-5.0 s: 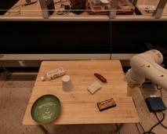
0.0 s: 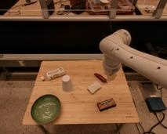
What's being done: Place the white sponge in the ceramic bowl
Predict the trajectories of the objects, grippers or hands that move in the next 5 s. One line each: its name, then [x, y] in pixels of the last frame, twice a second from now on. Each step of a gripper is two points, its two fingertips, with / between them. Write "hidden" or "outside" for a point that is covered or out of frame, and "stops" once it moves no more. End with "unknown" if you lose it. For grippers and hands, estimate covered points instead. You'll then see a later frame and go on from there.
robot's right gripper: [110, 81]/[105, 72] [110, 80]/[106, 71] [107, 83]/[103, 73] [106, 81]/[102, 71] [102, 80]/[99, 72] [100, 80]/[97, 72] [101, 81]/[98, 73] [100, 82]/[96, 74] [99, 81]/[94, 74] [97, 84]/[93, 76] [95, 85]/[91, 77]

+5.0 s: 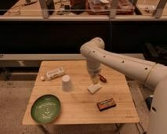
robot's right gripper: [95, 85]/[91, 77] [95, 86]/[91, 78] [97, 86]/[93, 79] [94, 87]/[90, 80] [94, 89]/[90, 81] [96, 90]/[92, 82] [95, 91]/[92, 83] [95, 91]/[92, 84] [95, 92]/[91, 84] [95, 92]/[92, 85] [96, 93]/[89, 81]

